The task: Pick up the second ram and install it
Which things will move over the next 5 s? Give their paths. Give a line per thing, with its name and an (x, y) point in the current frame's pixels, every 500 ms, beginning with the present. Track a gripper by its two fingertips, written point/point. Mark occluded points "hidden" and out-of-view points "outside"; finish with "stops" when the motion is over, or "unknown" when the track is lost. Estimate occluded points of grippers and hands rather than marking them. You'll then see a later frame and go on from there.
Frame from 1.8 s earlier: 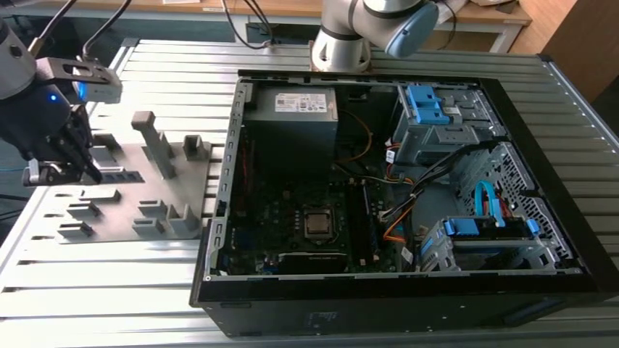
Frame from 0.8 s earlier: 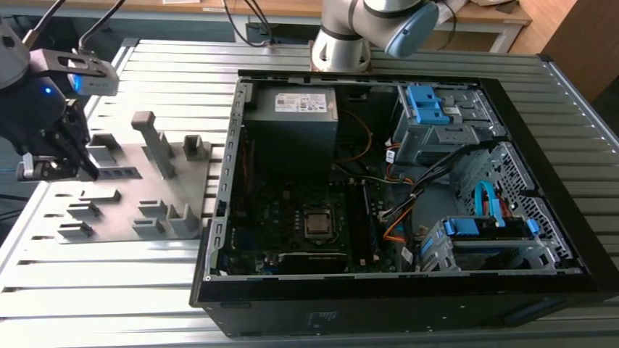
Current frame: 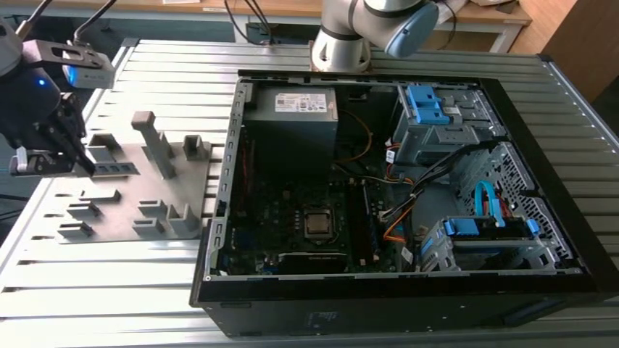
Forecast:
RAM stick: (87, 170) (85, 168) (83, 165) (81, 163) (80, 160) (78, 158) (76, 156) (74, 154) (73, 152) (70, 150) (68, 147)
gripper: (86, 171)/(85, 173) (84, 168)/(83, 170) (82, 166)/(81, 168) (80, 163)/(79, 165) (78, 161)/(77, 163) (77, 159)/(76, 161) (75, 157)/(74, 159) (73, 154)/(72, 157) (71, 152)/(70, 155) (69, 150)/(69, 153) (67, 147)/(66, 149)

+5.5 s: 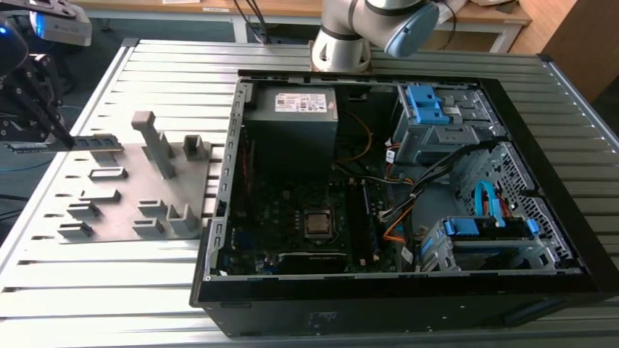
RAM stick: (66, 145) (64, 143) (62, 141) (60, 138) (57, 135) (53, 131) (49, 127) (46, 121) (43, 117) (41, 113) (38, 110)
gripper: (65, 145)/(64, 147) (63, 143)/(62, 145) (62, 141)/(61, 143) (60, 138)/(59, 141) (57, 135)/(56, 137) (54, 131)/(53, 134) (51, 128)/(50, 130) (47, 123)/(46, 125) (41, 115)/(40, 118) (36, 109)/(34, 111) (35, 108)/(34, 110)

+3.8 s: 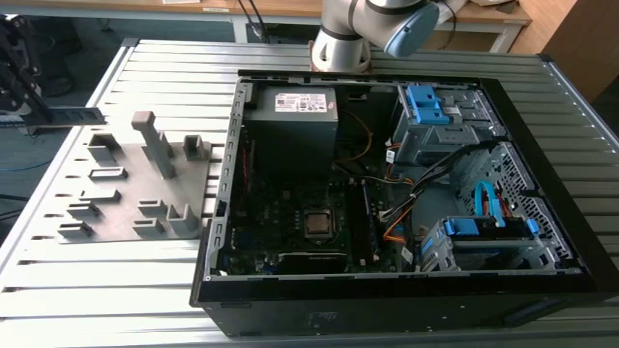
RAM stick: (44, 118) (41, 114) (39, 111) (37, 107) (41, 106) (52, 106) (64, 106) (73, 106) (78, 107) (82, 107) (87, 107)
gripper: (44, 119)/(43, 121) (38, 111)/(37, 114) (35, 108)/(34, 110) (35, 108)/(34, 110) (43, 108)/(41, 110) (55, 108)/(54, 110) (67, 108)/(66, 111) (77, 108)/(76, 111) (81, 109)/(80, 111) (86, 109)/(84, 111) (91, 109)/(90, 111)

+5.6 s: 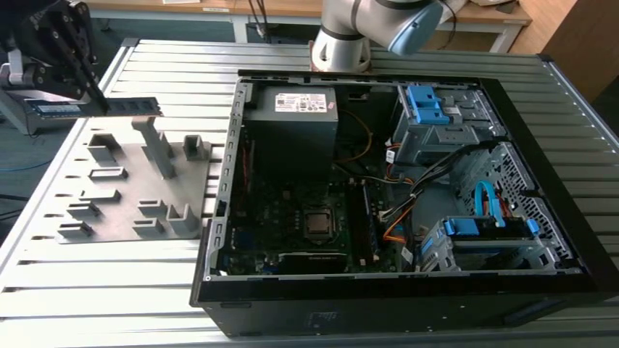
RAM stick: (95, 107) (101, 107) (106, 107) (112, 108) (118, 108) (124, 108) (131, 108) (140, 108) (148, 108) (156, 108) (164, 108)
gripper: (99, 109)/(98, 111) (105, 109)/(104, 111) (111, 109)/(110, 112) (116, 109)/(115, 112) (121, 109)/(120, 112) (127, 109)/(126, 112) (134, 109)/(133, 112) (143, 110)/(142, 112) (152, 110)/(151, 112) (159, 110)/(158, 112) (166, 110)/(166, 112)

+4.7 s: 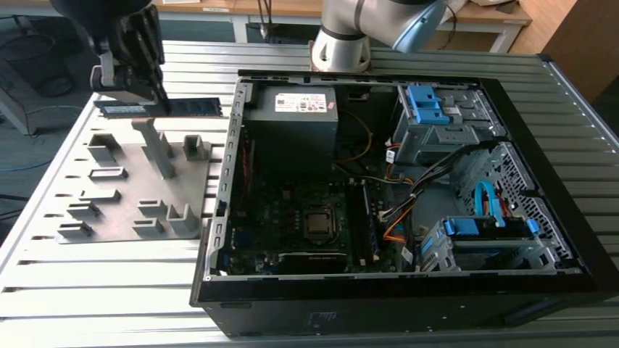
RAM stick: (160, 108) (168, 108) (176, 108) (184, 108) (192, 108) (199, 109) (206, 109) (213, 109) (219, 109) (225, 109) (234, 110)
gripper: (162, 110)/(161, 112) (170, 110)/(169, 112) (178, 110)/(178, 113) (187, 110)/(186, 113) (195, 110)/(195, 113) (201, 111)/(201, 113) (208, 111)/(207, 113) (214, 111)/(214, 113) (221, 111)/(220, 113) (227, 111)/(227, 114) (236, 111)/(235, 114)

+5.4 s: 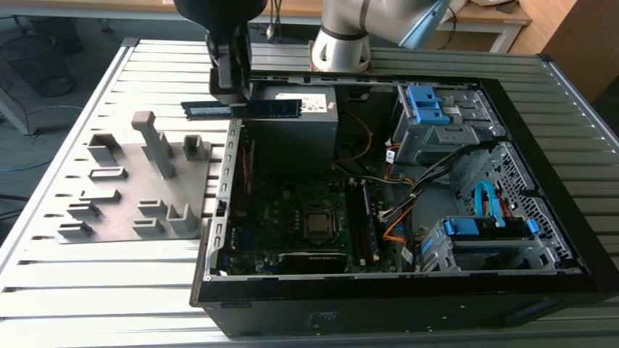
RAM stick: (242, 110) (252, 113) (262, 115) (272, 117) (282, 119) (291, 120) (297, 121) (302, 122) (307, 124) (311, 125) (313, 127)
gripper: (244, 112)/(243, 114) (254, 115)/(254, 117) (262, 118)/(262, 121) (273, 120)/(273, 122) (284, 121)/(284, 123) (292, 122)/(292, 124) (299, 123)/(299, 125) (303, 124)/(303, 126) (307, 125)/(307, 127) (311, 127)/(311, 129) (314, 128)/(314, 131)

